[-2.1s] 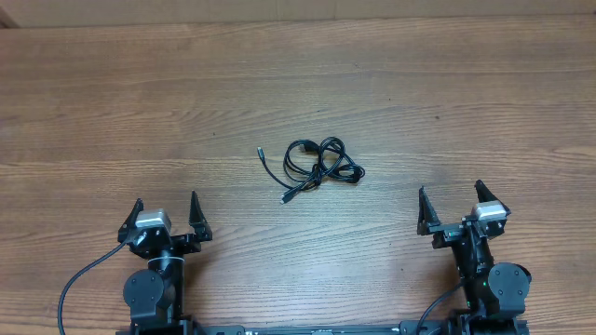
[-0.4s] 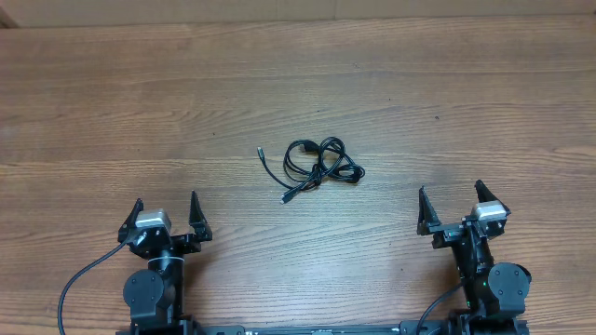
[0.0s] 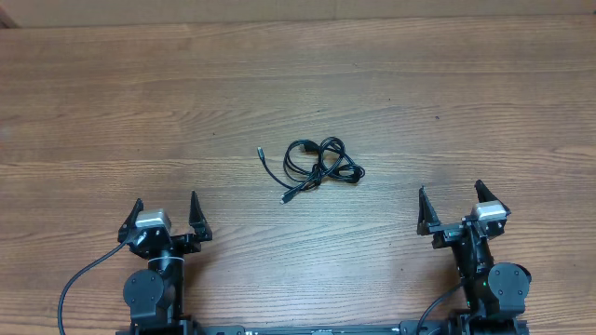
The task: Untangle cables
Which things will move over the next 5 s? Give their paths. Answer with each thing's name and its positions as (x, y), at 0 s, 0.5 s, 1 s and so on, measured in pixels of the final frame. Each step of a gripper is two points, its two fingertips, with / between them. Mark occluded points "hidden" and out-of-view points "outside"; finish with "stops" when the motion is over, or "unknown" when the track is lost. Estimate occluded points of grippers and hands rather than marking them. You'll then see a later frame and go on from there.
robot's left gripper: (141, 201)/(192, 194) (141, 201)/(192, 194) (150, 199)/(200, 196) (151, 202)/(203, 202) (150, 184)/(204, 184) (176, 167)/(225, 170) (246, 171)/(287, 187) (265, 171)/(304, 188) (269, 171)/(310, 181) (282, 164)/(325, 167) (284, 155)/(328, 156)

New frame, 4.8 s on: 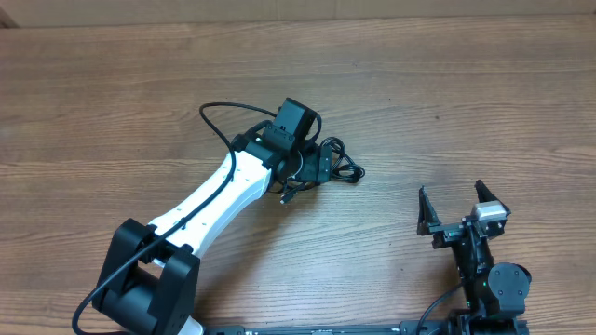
tangled black cables: (319, 167) (319, 167) (319, 167) (318, 167) (318, 167) (316, 167) (314, 167) (312, 167) (313, 171) (338, 179) (362, 181)
robot's left gripper: (281, 163)/(323, 164) (291, 144)/(337, 147) (287, 164)/(322, 165) (299, 167)/(317, 167) (300, 166)/(318, 166) (303, 170)/(314, 170) (309, 170)/(309, 170) (307, 169)/(307, 169) (305, 153)/(306, 153) (339, 166)/(339, 166) (354, 169)/(354, 169)

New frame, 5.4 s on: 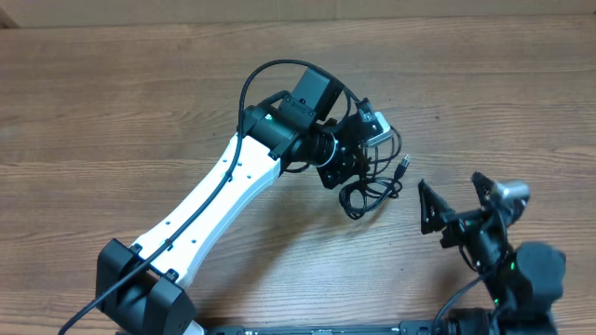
tangled black cables: (372, 177) (391, 160) (384, 181) (379, 188) (370, 178) (371, 178) (384, 189) (379, 198) (375, 202) (382, 182) (376, 176)
robot's left gripper: (367, 168)/(367, 168) (383, 152)/(383, 153) (374, 176)/(374, 176) (373, 186)/(373, 186) (359, 177)/(359, 177) (365, 177)/(365, 177) (381, 188)/(381, 188) (383, 186)/(383, 187) (386, 171)/(379, 198) (360, 134)/(363, 186) (359, 136)/(364, 186)
robot's right gripper: (421, 183)/(470, 174) (390, 189)/(427, 166) (398, 185)/(433, 165) (390, 195)/(413, 167) (389, 195)/(408, 169) (385, 201)/(399, 175) (382, 198)/(392, 177) (386, 186)/(386, 186) (388, 185)/(388, 185) (398, 166)/(398, 166) (394, 159)/(394, 159)

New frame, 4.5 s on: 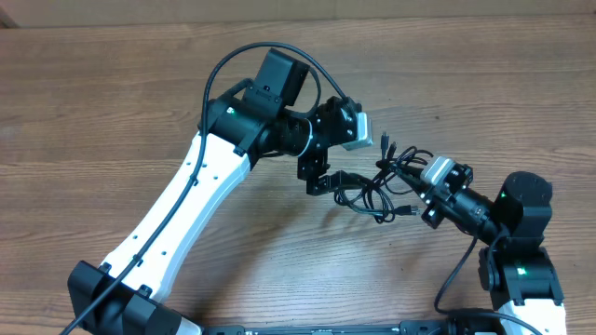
tangled black cables: (382, 182) (376, 176) (372, 182) (373, 184) (370, 183) (368, 184) (366, 186) (370, 191) (382, 189) (384, 181) (383, 171)
robot's left gripper: (360, 134)/(363, 186) (359, 136)/(364, 186) (372, 149)/(372, 172) (373, 162)/(373, 163) (373, 162)/(373, 162) (369, 162)/(369, 162) (369, 163)/(369, 163) (381, 172)/(381, 172) (374, 160)/(374, 160) (354, 139)/(355, 139) (372, 154)/(372, 154)
robot's right gripper: (398, 166)/(398, 166) (394, 159)/(394, 159) (391, 164)/(391, 164) (392, 163)/(392, 163) (394, 161)/(394, 161) (390, 168)/(407, 146) (384, 178)/(402, 149) (386, 173)/(388, 168) (388, 168)/(388, 168) (386, 170)/(386, 170) (402, 145)/(402, 145)

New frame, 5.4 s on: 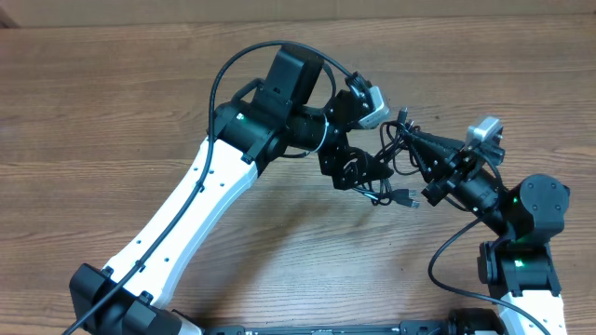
tangled black cables: (382, 164) (374, 171) (379, 175) (380, 170) (370, 162) (364, 165) (369, 170) (375, 171) (371, 170) (372, 166) (377, 161)
robot's left gripper: (376, 128)/(391, 173) (389, 133)/(392, 147) (384, 145)/(384, 145) (381, 144)/(381, 144) (354, 134)/(354, 135) (363, 141)/(363, 141) (376, 146)/(376, 146) (377, 148)/(377, 148) (358, 133)/(358, 133) (348, 132)/(348, 132) (333, 125)/(333, 125)
robot's right gripper: (408, 134)/(408, 134) (403, 138)/(403, 138) (407, 137)/(407, 137) (406, 138)/(406, 138) (409, 135)/(409, 135) (391, 146)/(410, 126) (384, 154)/(400, 131) (392, 142)/(392, 142) (392, 142)/(392, 142) (392, 139)/(392, 139) (406, 130)/(417, 123)

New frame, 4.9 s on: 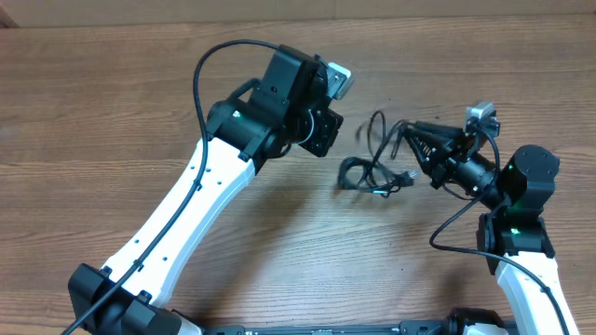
robot's left gripper: (334, 125)/(334, 126) (333, 124)/(333, 125) (328, 121)/(337, 126) (312, 118)/(349, 148) (312, 118)/(349, 148) (312, 118)/(349, 148) (312, 118)/(348, 148) (312, 118)/(348, 148) (326, 123)/(361, 153) (371, 126)/(391, 164) (343, 106)/(369, 138)
robot's right gripper: (406, 130)/(415, 124) (405, 132)/(419, 124) (400, 153)/(416, 144) (396, 159)/(410, 144) (379, 167)/(390, 151) (384, 157)/(384, 157) (389, 141)/(389, 141) (395, 131)/(395, 131) (389, 136)/(389, 136) (388, 132)/(388, 132) (400, 132)/(400, 132)

